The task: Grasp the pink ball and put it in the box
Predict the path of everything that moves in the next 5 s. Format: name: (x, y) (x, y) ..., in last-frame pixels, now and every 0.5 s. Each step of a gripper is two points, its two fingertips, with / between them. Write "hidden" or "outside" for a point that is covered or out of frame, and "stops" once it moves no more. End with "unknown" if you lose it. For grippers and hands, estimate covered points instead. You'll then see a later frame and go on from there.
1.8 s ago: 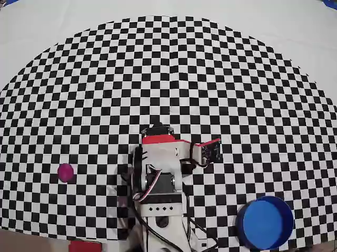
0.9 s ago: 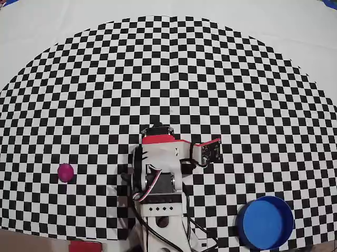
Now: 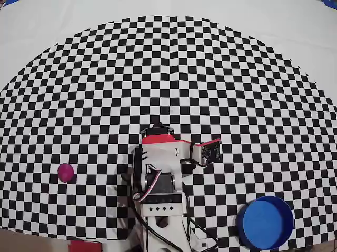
gripper: (161, 112)/(161, 112) (161, 112)/(161, 112) (161, 112)/(161, 112) (161, 112)/(161, 112) (161, 112)/(161, 112) (161, 112)/(161, 112) (161, 112)/(161, 112) (158, 91)/(155, 80) (165, 70)/(160, 58) (166, 70)/(153, 61) (169, 71)/(148, 68)

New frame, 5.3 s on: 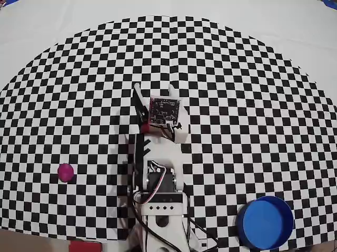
gripper: (169, 69)/(148, 69) (166, 69)/(145, 70) (137, 70)/(116, 74) (115, 76)/(95, 84) (83, 91)/(65, 102) (61, 108)/(45, 123) (47, 121)/(34, 137) (43, 127)/(31, 144) (45, 130)/(33, 147) (46, 132)/(34, 150) (48, 134)/(36, 153)

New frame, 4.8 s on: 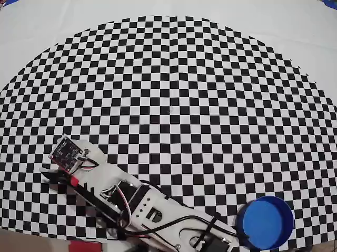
gripper: (47, 133)/(35, 151) (49, 136)/(38, 155) (53, 141)/(42, 159) (55, 144)/(45, 161) (59, 145)/(49, 162) (62, 149)/(52, 166) (62, 150)/(52, 166) (59, 151)/(50, 167) (58, 151)/(49, 167) (58, 151)/(49, 167) (60, 153)/(51, 169)

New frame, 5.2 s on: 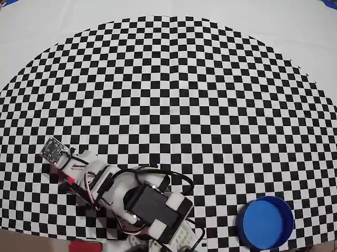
pink ball: (65, 173) (65, 173) (65, 173) hidden hidden hidden (57, 158) (62, 147) (73, 131) (99, 111) (123, 103)
gripper: (60, 153)/(51, 169) (58, 152)/(49, 168) (57, 152)/(48, 168) (56, 151)/(52, 159) (56, 152)/(52, 159) (48, 144)/(44, 152) (46, 136)/(42, 144) (51, 132)/(46, 139) (67, 111)/(60, 118) (103, 86)/(94, 91) (130, 75)/(120, 78)

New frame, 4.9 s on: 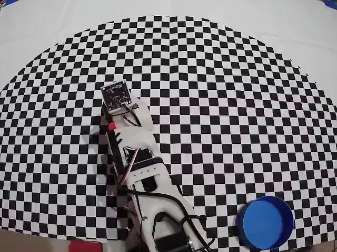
pink ball: (117, 103) (149, 101) (182, 99) (215, 105) (247, 122) (264, 138) (277, 155) (289, 188) hidden hidden hidden
gripper: (123, 76)/(113, 80) (170, 72)/(160, 73) (201, 75)/(191, 74) (233, 80)/(223, 77) (270, 106)/(262, 100) (288, 121)/(280, 114) (304, 142)/(297, 133) (323, 183)/(319, 172) (315, 212)/(314, 200) (299, 219)/(297, 209) (298, 219)/(293, 190)

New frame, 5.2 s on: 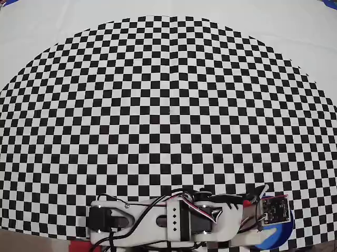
gripper: (298, 219)/(293, 190) (311, 211)/(307, 184) (304, 162)/(302, 156) (253, 102)/(253, 101) (199, 84)/(199, 84) (168, 86)/(168, 86) (164, 105)/(164, 105) (164, 114)/(164, 114) stops

